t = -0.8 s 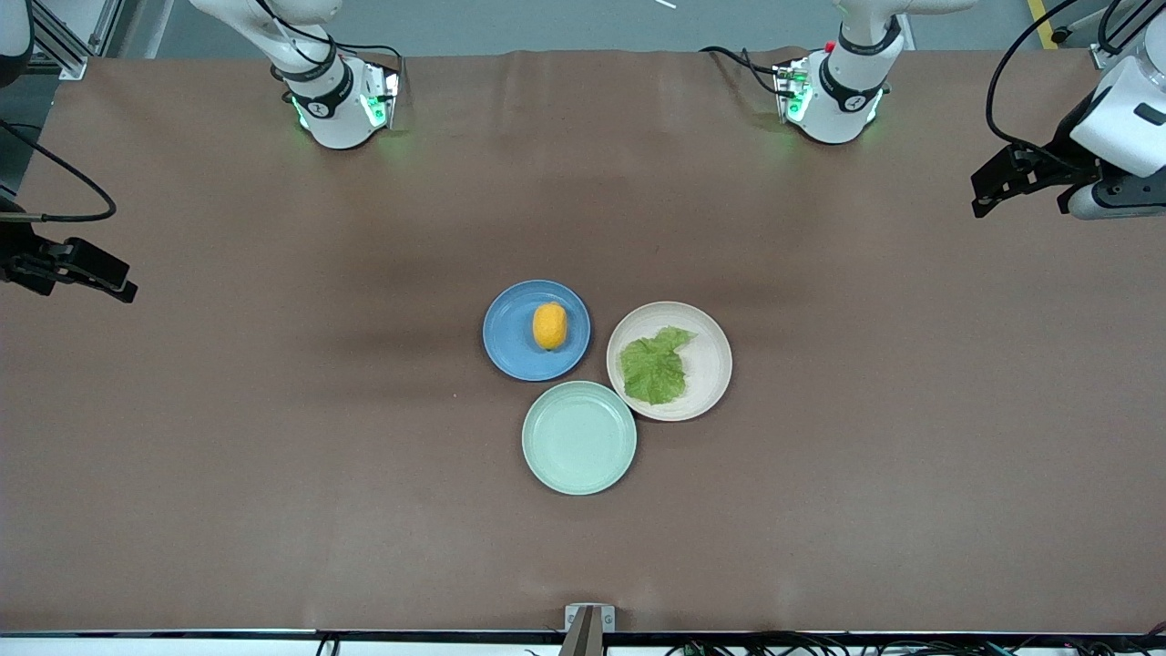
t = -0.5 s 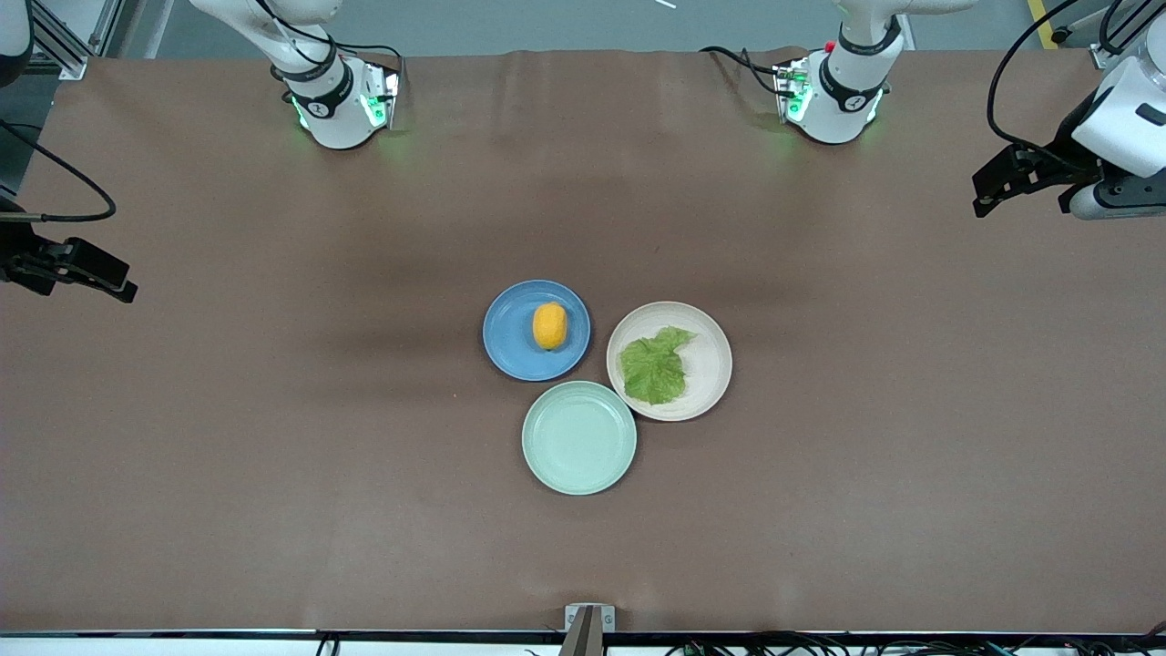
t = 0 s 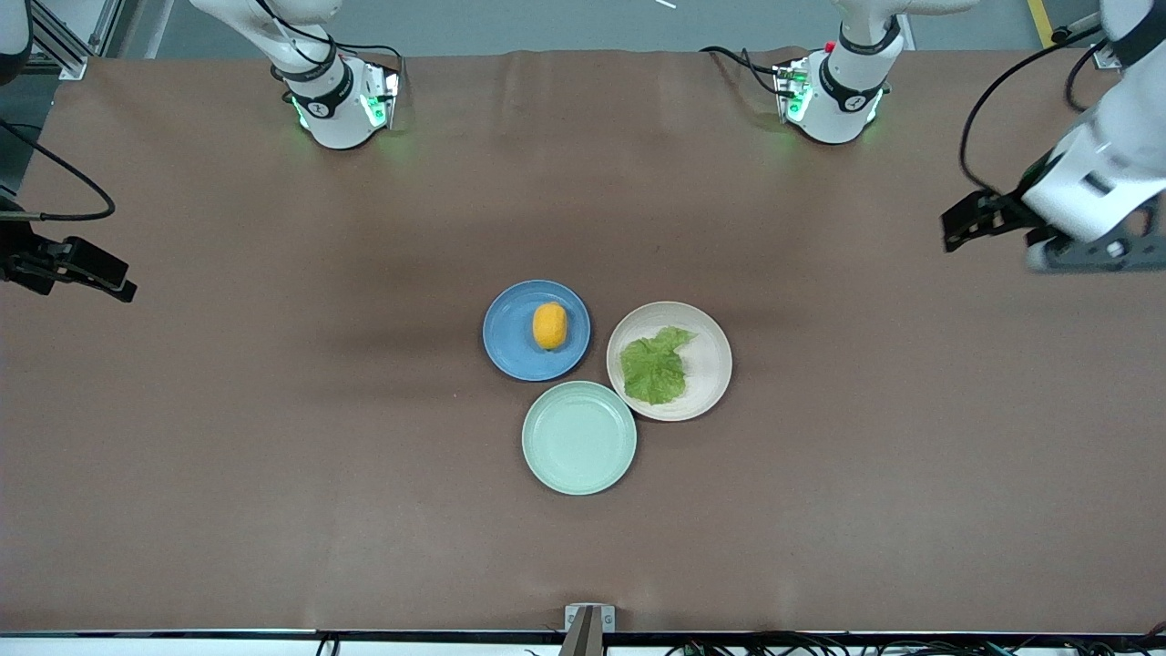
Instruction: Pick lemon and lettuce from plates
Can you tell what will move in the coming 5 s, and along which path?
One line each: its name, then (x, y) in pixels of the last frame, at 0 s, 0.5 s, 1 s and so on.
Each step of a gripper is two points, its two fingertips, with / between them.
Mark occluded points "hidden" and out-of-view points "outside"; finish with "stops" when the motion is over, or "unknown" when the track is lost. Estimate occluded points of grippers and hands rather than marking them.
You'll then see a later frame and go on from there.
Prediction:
yellow lemon: (550, 326) (550, 326) (550, 326) (550, 326) (550, 326) (550, 326) (547, 325) (527, 325) (388, 333) (280, 351) (272, 366)
green lettuce leaf: (654, 366) (654, 366) (654, 366) (654, 366) (675, 376) (706, 387) (779, 400) (842, 412) stops
robot's left gripper: (947, 247)/(1022, 245) (807, 317)/(867, 306) (685, 367)/(728, 341) (660, 374)/(684, 352) (666, 371)/(669, 368) (729, 392)/(730, 390) (864, 404)/(866, 402) (864, 426)/(884, 404) (943, 422)/(989, 390) (994, 314)/(1063, 294) (1000, 273)/(1079, 263)
robot's right gripper: (55, 288)/(130, 295) (93, 291)/(169, 293) (320, 263)/(391, 263) (476, 295)/(534, 302) (518, 318)/(569, 322) (522, 322)/(570, 325) (526, 328)/(569, 329) (520, 323)/(550, 325) (351, 329)/(387, 331) (265, 355)/(297, 356) (265, 369)/(293, 369)

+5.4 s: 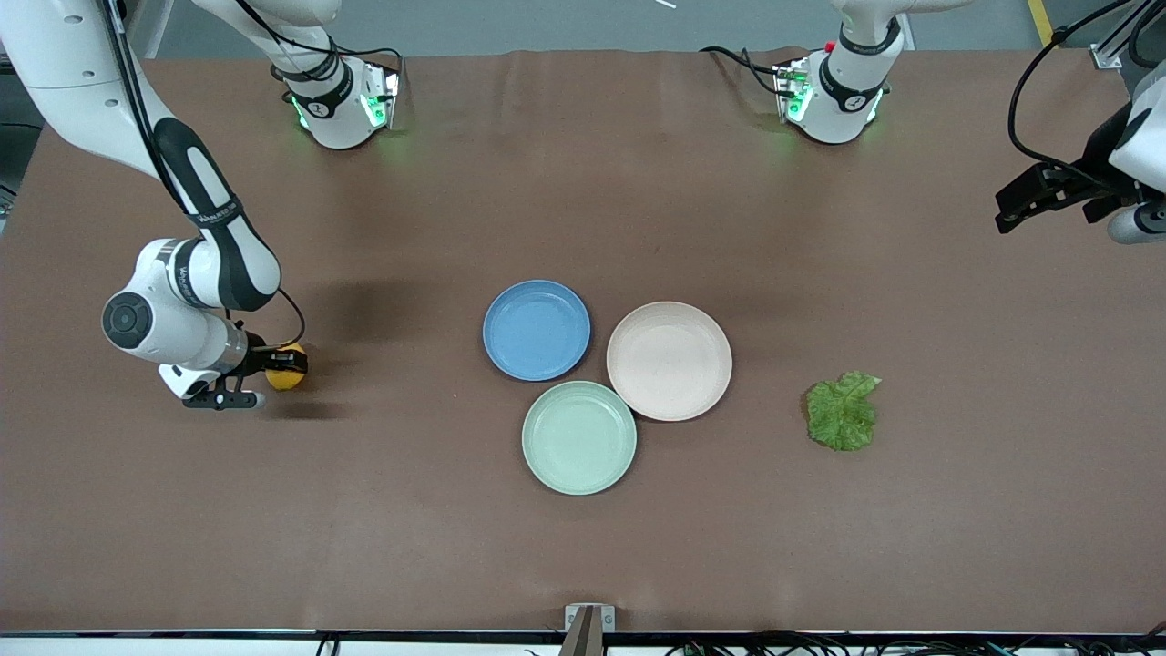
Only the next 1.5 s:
robot's left gripper: (1003, 226)/(1082, 217) (1007, 222)/(1087, 212) (1030, 221)/(1109, 213) (1034, 220)/(1114, 213)
robot's right gripper: (272, 368)/(301, 368) (215, 352)/(265, 352) (101, 264)/(167, 265) (45, 254)/(120, 256)

